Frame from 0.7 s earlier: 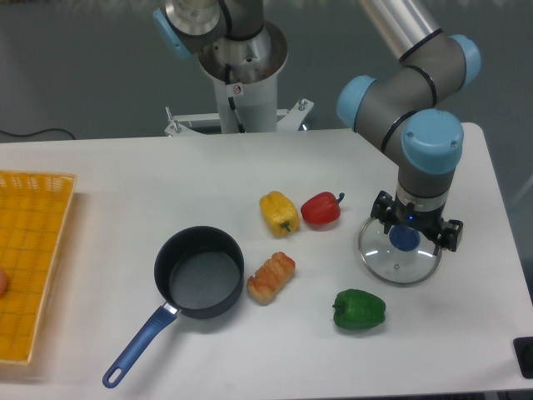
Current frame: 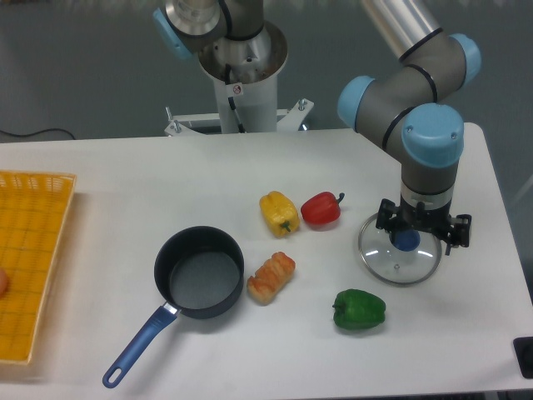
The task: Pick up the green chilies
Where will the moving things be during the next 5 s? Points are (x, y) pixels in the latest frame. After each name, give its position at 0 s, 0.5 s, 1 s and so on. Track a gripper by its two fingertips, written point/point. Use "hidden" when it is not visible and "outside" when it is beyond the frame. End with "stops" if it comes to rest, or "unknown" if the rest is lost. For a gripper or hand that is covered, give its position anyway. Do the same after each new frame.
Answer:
gripper: (445, 250)/(395, 239) (456, 245)/(407, 253) (450, 251)/(413, 276) (434, 251)/(409, 287) (400, 274)/(369, 307) (398, 283)/(350, 284) (403, 292)/(359, 273) (379, 314)/(350, 281) (368, 321)/(346, 284) stops

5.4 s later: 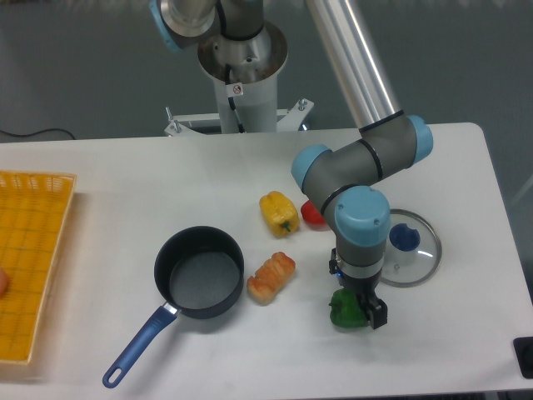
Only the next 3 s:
green bell pepper: (356, 308) (356, 308) (354, 304) (350, 293) (345, 280) (321, 271) (273, 258)
gripper: (369, 321)/(345, 284) (365, 321)/(342, 285) (359, 313)/(344, 289) (357, 300)/(343, 282) (355, 285)/(339, 268) (332, 274)/(312, 260) (286, 260)/(265, 247)

